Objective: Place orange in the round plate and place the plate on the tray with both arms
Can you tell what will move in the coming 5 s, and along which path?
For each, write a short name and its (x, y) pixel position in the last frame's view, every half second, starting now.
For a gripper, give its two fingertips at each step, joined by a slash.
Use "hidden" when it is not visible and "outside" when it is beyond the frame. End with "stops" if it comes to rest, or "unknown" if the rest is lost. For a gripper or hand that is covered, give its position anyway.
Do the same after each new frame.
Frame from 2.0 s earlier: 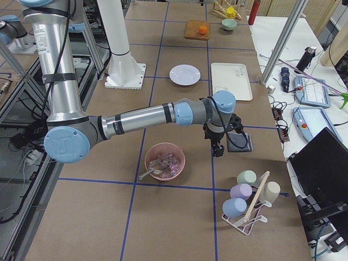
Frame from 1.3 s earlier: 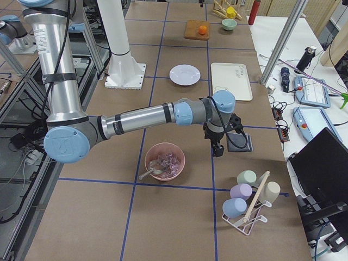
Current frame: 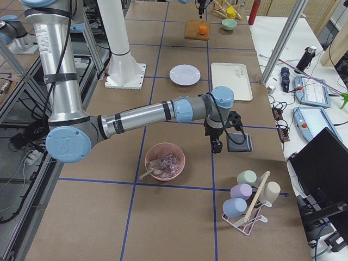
orange: (202, 30) (202, 30) (202, 30) (202, 30) (202, 30) (203, 32) (203, 37) (193, 54) (185, 69) (184, 73) (183, 75)
robot's left gripper: (203, 16)/(201, 21) (204, 26)/(202, 31) (205, 28)/(202, 33) (204, 29)/(201, 34) (204, 30)/(201, 35) (205, 32)/(203, 35) (204, 37)/(203, 41) (191, 55)/(192, 60) (186, 69)/(187, 75) stops
robot's right gripper: (207, 136)/(213, 152) (207, 136)/(213, 152) (207, 136)/(213, 152) (207, 136)/(213, 151) (206, 136)/(212, 151) (206, 135)/(212, 151) (206, 135)/(211, 150) (205, 134)/(211, 149) (205, 132)/(210, 147) (207, 107)/(210, 120) (200, 85)/(202, 97)

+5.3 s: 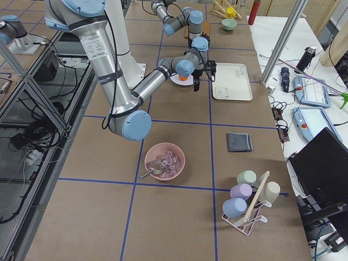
orange: (183, 76) (183, 76) (183, 76) (183, 75) (184, 74) (184, 73) (192, 69) (203, 64) (216, 63) (232, 69) (234, 73)
round white plate: (185, 74) (185, 74) (185, 74) (185, 74) (185, 74) (185, 73) (191, 69) (200, 64) (212, 64) (227, 68) (229, 73)
robot's left gripper: (193, 59)/(195, 65) (200, 36)/(201, 41) (203, 28)/(204, 32) (204, 27)/(205, 31) (204, 26)/(205, 30) (204, 26)/(205, 30) (204, 25)/(205, 30) (204, 25)/(205, 29) (205, 23)/(206, 27) (204, 20)/(206, 24) (204, 20)/(206, 24)
robot's right gripper: (194, 80)/(195, 91) (190, 76)/(189, 87) (196, 76)/(192, 88) (193, 75)/(189, 87) (188, 76)/(184, 88) (186, 77)/(183, 84) (185, 74)/(185, 75) (194, 69)/(193, 69) (208, 67)/(208, 68) (220, 73)/(220, 73) (225, 78)/(224, 79)

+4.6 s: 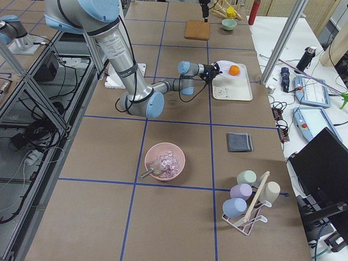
orange: (234, 70) (234, 74) (235, 78) stops
round white plate: (228, 70) (229, 73) (229, 77) stops
robot's left gripper: (204, 20)/(206, 24) (204, 20)/(206, 24) (204, 20)/(206, 24) (205, 20)/(206, 24) (205, 20)/(207, 24) (208, 16)/(208, 21) (211, 8)/(209, 14) outside/(208, 2) outside stops
robot's right gripper: (222, 73)/(222, 74) (224, 78)/(224, 79) (222, 78)/(220, 81) (218, 73)/(211, 83) (205, 73)/(199, 84) (207, 83)/(205, 96) (220, 105)/(222, 120) (218, 133)/(224, 150) (212, 141)/(218, 158) (208, 138)/(214, 155) (207, 137)/(213, 154)

